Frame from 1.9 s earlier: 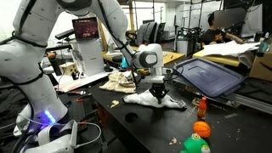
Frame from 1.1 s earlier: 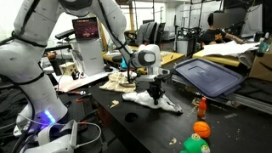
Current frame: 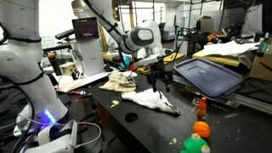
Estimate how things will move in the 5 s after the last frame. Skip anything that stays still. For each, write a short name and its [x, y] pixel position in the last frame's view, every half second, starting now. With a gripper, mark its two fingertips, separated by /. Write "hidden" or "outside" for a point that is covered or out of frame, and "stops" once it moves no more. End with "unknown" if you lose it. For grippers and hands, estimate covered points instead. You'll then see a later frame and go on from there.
gripper: [168, 92]/[156, 92] [174, 80]/[159, 80] [177, 82]/[161, 81] [184, 93]/[167, 91] [181, 100]/[165, 96] [181, 108]/[166, 103] [184, 112]/[168, 108] [183, 113]/[168, 109] [183, 112]/[168, 109] [193, 101]/[178, 102] [182, 105]/[167, 104]

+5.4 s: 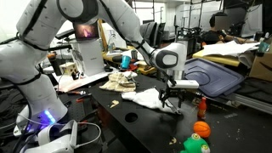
white cloth with black trim: [150, 101] [150, 101] [151, 101] [151, 101] [153, 100] [154, 99] [154, 97] [153, 95] [151, 97] [147, 98] [145, 99]
gripper: [179, 107]/[164, 107] [179, 109]/[164, 109] [179, 113]/[168, 113] [178, 113]/[176, 113] [183, 110]/[181, 110] [186, 98]/[185, 99] [183, 83]/[182, 84] [172, 74]/[171, 76] [159, 82]/[158, 83] [147, 93]/[147, 94] [144, 96]/[143, 97]

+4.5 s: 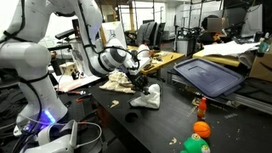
white cloth with black trim: [147, 98] [146, 99] [144, 100] stops
gripper: [148, 92]/[147, 94] [144, 96]/[143, 97] [142, 94]/[138, 100] [134, 99]/[127, 108] [126, 106]/[115, 115] [135, 98]/[123, 105] [148, 84]/[136, 90] [156, 80]/[144, 86] [149, 95]/[136, 99] [146, 103]/[132, 108] [149, 107]/[135, 112]

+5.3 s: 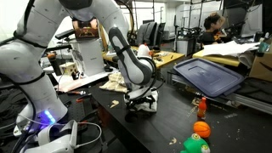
white cloth with black trim: [143, 102] [147, 103] [151, 104] [155, 105] [158, 105] [160, 106] [162, 108] [163, 108] [164, 109] [163, 109] [161, 109]
gripper: [150, 109]/[136, 113] [150, 112]/[136, 114] [150, 114]/[136, 114] [151, 115]/[143, 115] [151, 115]/[150, 115] [152, 116]/[152, 116] [153, 117]/[152, 116] [157, 116]/[149, 114] [160, 112]/[149, 111] [157, 112]/[145, 111] [153, 115]/[141, 113]

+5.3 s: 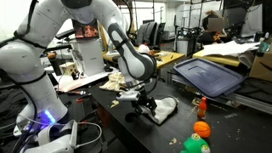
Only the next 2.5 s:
gripper: [153, 115]/[141, 113] [153, 114]/[141, 113] [150, 111]/[138, 108] [144, 111]/[132, 106] [143, 101]/[133, 96] [142, 105]/[132, 99]

